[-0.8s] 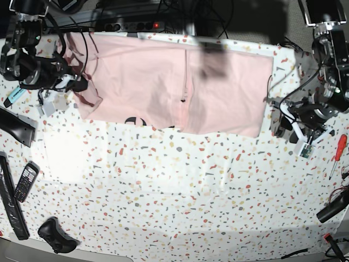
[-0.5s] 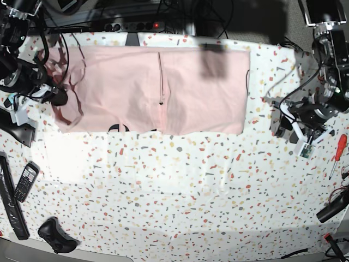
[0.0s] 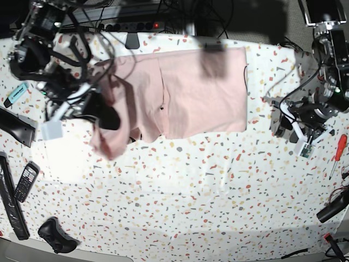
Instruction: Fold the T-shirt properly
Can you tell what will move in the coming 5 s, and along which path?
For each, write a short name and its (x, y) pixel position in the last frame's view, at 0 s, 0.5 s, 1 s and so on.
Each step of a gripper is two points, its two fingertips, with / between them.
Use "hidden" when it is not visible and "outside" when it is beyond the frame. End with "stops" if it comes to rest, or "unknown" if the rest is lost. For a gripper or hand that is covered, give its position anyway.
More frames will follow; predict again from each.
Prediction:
pink T-shirt with black lettering: (172, 95) (194, 95) (201, 94) (203, 92) (202, 92) (202, 92) (202, 92) (203, 93) (213, 89) stops
robot's left gripper: (285, 147)/(273, 141) (284, 137)/(272, 131) (284, 138)/(271, 132) (285, 138)/(272, 133) (272, 132)/(261, 125) (249, 88)/(239, 75) (238, 75)/(227, 62) (250, 73)/(250, 72) (283, 96)/(275, 89) (246, 98)/(246, 97) (245, 75)/(245, 74)
robot's right gripper: (111, 132)/(111, 133) (215, 131)/(214, 132) (244, 124)/(242, 125) (291, 106)/(284, 116) (198, 157)/(189, 164) (143, 160)/(135, 165) (144, 160)/(135, 165) (144, 160)/(135, 165) (148, 161)/(139, 166) (170, 154)/(170, 154) (170, 133)/(169, 133)

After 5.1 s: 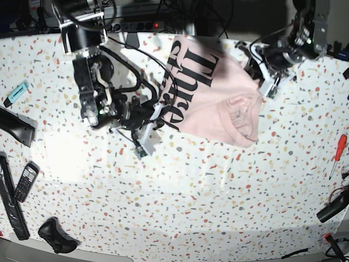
pink T-shirt with black lettering: (212, 92) (217, 95) (221, 99) (225, 102) stops
robot's left gripper: (247, 83)/(247, 83) (252, 131)/(252, 131) (280, 153)/(280, 153) (269, 134)/(269, 134) (265, 107)/(264, 106) (267, 108)/(267, 108) (296, 102)/(296, 101) (304, 44)/(303, 44) (297, 5)/(296, 5) outside (254, 2)/(253, 2)
robot's right gripper: (170, 127)/(170, 127) (184, 94)/(183, 94) (183, 111)/(183, 111) (221, 148)/(220, 148) (202, 151)/(202, 151) (158, 176)/(158, 176) (114, 134)/(114, 135) (96, 44)/(95, 44) outside (101, 1)/(101, 1) (109, 14)/(109, 14)

